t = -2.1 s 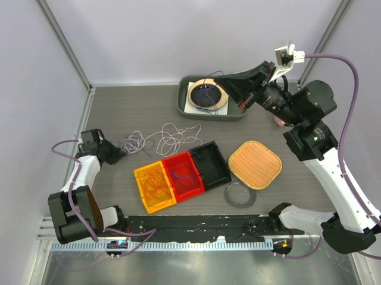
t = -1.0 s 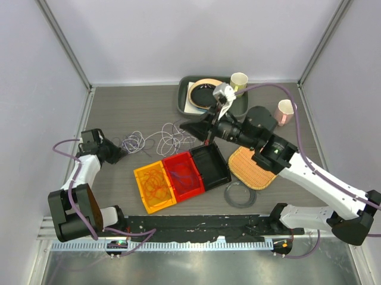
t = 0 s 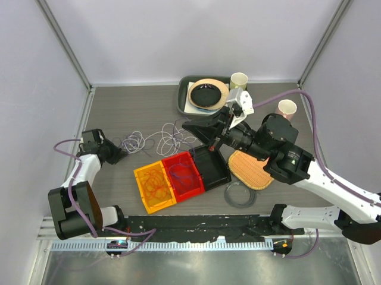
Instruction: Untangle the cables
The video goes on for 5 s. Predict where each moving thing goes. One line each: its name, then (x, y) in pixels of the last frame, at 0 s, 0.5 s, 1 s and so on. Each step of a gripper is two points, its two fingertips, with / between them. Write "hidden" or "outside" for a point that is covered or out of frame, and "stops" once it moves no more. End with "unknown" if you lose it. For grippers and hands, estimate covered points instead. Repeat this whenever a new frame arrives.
purple cable: (182, 156) (182, 167) (183, 175) stops
purple cable: (129, 144) (129, 144) (129, 144) (129, 144) (135, 142) (151, 131) (155, 126) (161, 131) (167, 120) (174, 105) (176, 102)
purple cable: (139, 146) (139, 146) (139, 146) (139, 146) (143, 145) (156, 140) (158, 139) (161, 142) (170, 136) (180, 128) (183, 126)
short white cable: (137, 141) (137, 141) (137, 141) (137, 141) (139, 141) (151, 138) (153, 139) (154, 143) (164, 137) (176, 128) (182, 130)
robot's left gripper: (126, 154)/(126, 153) (126, 154)/(127, 153) (126, 154)/(127, 153) (127, 154)/(127, 154) (131, 146)/(131, 146) (152, 113)/(152, 113) (157, 106)/(157, 106) (160, 110)/(160, 110) (152, 122)/(165, 117) (157, 138)/(171, 136) (166, 126)/(177, 125)
robot's right gripper: (183, 123)/(183, 123) (174, 156)/(174, 156) (179, 169)/(179, 169) (178, 172)/(178, 171) (169, 160)/(185, 149) (171, 147)/(186, 135) (156, 142)/(168, 126) (147, 122)/(157, 112) (154, 108)/(155, 108) (172, 87)/(172, 87) (172, 92)/(172, 92)

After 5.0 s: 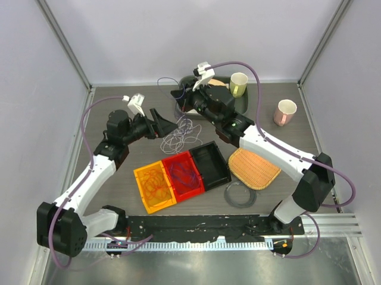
purple cable: (176, 102) (171, 107) (169, 109) (172, 102) (176, 95) (186, 68) (201, 83) (196, 122) (188, 144) (185, 156) (181, 169)
purple cable: (183, 126) (176, 126) (170, 127) (171, 130) (172, 134) (164, 147) (161, 153) stops
short white cable: (182, 130) (175, 131) (171, 132) (172, 135) (173, 139) (171, 145) stops
robot's left gripper: (166, 126)/(177, 125) (174, 114)/(175, 114) (158, 111)/(158, 111) (154, 123)/(160, 122) (149, 130)/(166, 131) (140, 130)/(155, 127) (130, 134)/(150, 127) (120, 148)/(139, 136) (120, 155)/(138, 143) (122, 157)/(140, 145) (122, 157)/(140, 145)
robot's right gripper: (172, 92)/(172, 92) (171, 95)/(171, 95) (178, 103)/(178, 103) (185, 98)/(185, 98) (188, 80)/(188, 79) (187, 48)/(187, 48) (196, 57)/(196, 56) (189, 101)/(189, 101) (185, 120)/(185, 120) (182, 142)/(182, 142) (183, 157)/(184, 157)

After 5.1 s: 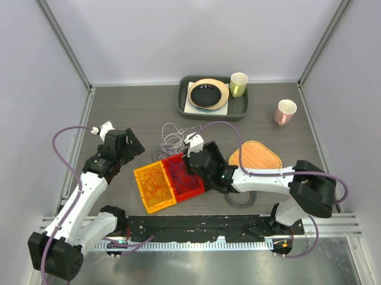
robot's left gripper: (122, 157)/(140, 146) (123, 157)/(141, 145) (123, 157)/(141, 145) (123, 157)/(141, 145) (123, 157)/(141, 145) (123, 157)/(141, 145) (123, 157)/(141, 145) (124, 157)/(141, 145) (125, 157)/(143, 145) (132, 156)/(149, 146) (148, 147)/(166, 138)
robot's right gripper: (184, 158)/(184, 158) (185, 170)/(185, 169) (174, 172)/(183, 168) (178, 169)/(190, 163) (169, 173)/(181, 164) (179, 169)/(180, 168) (187, 173)/(187, 173) (190, 177)/(190, 177) (183, 174)/(188, 171) (178, 171)/(191, 162) (194, 160)/(213, 152)

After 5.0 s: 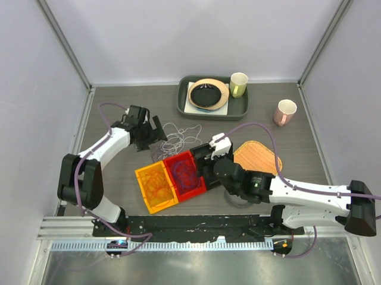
purple cable: (161, 153) (162, 142) (163, 131) (163, 121) (162, 114) (163, 109) (174, 103) (190, 95) (185, 90) (177, 85) (197, 75)
short white cable: (170, 147) (170, 143) (170, 137) (170, 134) (170, 137) (170, 136) (181, 130) (197, 121) (188, 127) (182, 129) (173, 125)
robot's left gripper: (149, 147)/(166, 139) (155, 153)/(165, 149) (160, 136)/(160, 136) (160, 106)/(160, 106) (156, 91)/(156, 91) (157, 93)/(157, 93) (146, 113)/(163, 109) (152, 132)/(168, 133) (166, 128)/(180, 131) (175, 118)/(184, 121) (173, 121)/(174, 121)
robot's right gripper: (195, 160)/(215, 151) (198, 157)/(218, 150) (194, 157)/(214, 148) (178, 142)/(194, 129) (155, 138)/(168, 124) (152, 122)/(160, 115) (165, 110)/(165, 110) (182, 91)/(182, 91) (177, 78)/(177, 78) (167, 79)/(167, 79) (182, 73)/(182, 73)

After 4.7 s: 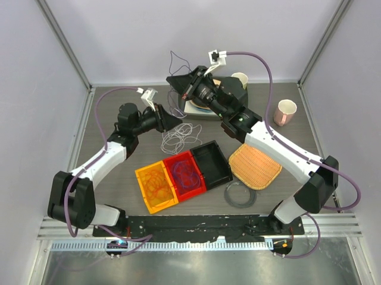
purple cable: (178, 85) (211, 68) (244, 68) (210, 117) (196, 131) (186, 126) (180, 127) (184, 147) (186, 168) (185, 174) (185, 174)
short white cable: (179, 131) (169, 120) (139, 134) (146, 145) stops
robot's left gripper: (180, 120)/(182, 120) (161, 122)/(161, 122) (132, 134)/(133, 134) (132, 143)/(140, 134) (126, 146)/(139, 133) (125, 149)/(138, 136) (125, 151)/(138, 138) (125, 152)/(138, 139) stops
robot's right gripper: (168, 79)/(168, 79) (206, 66)/(206, 66) (234, 71)/(234, 71) (204, 97)/(205, 97) (181, 119)/(181, 119) (175, 96)/(175, 96) (172, 109)/(172, 109) (174, 124)/(175, 124) (177, 159)/(177, 159) (178, 171)/(178, 171) (182, 178)/(182, 178)

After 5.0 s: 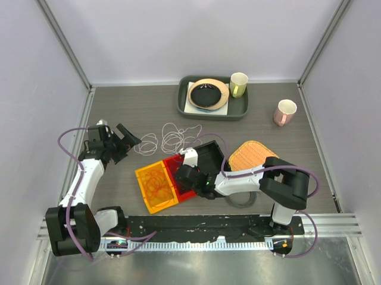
robot's left gripper: (127, 154)/(140, 140) (126, 153)/(139, 140) (126, 153)/(139, 140) (127, 154)/(140, 141) (127, 154)/(140, 141) (127, 154)/(140, 141) (127, 154)/(140, 141) (127, 153)/(140, 140) (128, 154)/(141, 141) (136, 138)/(150, 128) (157, 123)/(171, 120)
robot's right gripper: (181, 178)/(182, 177) (170, 173)/(180, 170) (172, 170)/(186, 165) (199, 175)/(212, 171) (202, 180)/(210, 178) (204, 180)/(204, 180) (182, 173)/(182, 173) (180, 177)/(180, 177) (176, 174)/(186, 169) (182, 165)/(202, 158) (200, 156)/(220, 152)

